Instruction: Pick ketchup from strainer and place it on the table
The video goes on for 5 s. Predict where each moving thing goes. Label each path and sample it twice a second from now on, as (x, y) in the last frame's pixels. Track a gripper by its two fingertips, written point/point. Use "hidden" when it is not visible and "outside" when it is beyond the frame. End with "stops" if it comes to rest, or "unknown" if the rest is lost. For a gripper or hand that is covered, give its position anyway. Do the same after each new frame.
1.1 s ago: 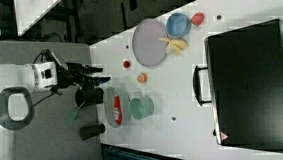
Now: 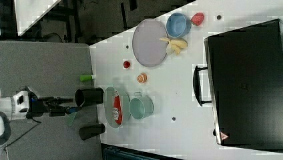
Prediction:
red ketchup bottle: (117, 109) (117, 109) (117, 109) (117, 109) (117, 109) (116, 109) (112, 107) (99, 101) (86, 95) (104, 80) (132, 67)
black robot gripper: (73, 100)/(81, 108) (74, 110)/(81, 112) (88, 116)/(95, 115) (113, 118)/(118, 117) (115, 114)/(120, 113) (115, 113)/(121, 112) (111, 111)/(118, 111) (98, 106)/(105, 106) (84, 101)/(92, 100) (101, 88)/(109, 87) (128, 78)/(136, 76)

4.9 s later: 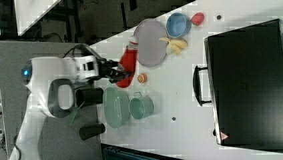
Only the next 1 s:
red ketchup bottle: (128, 65) (143, 75) (159, 86)
black robot gripper: (125, 76)/(132, 73) (140, 85)/(147, 83) (156, 95)/(162, 92)

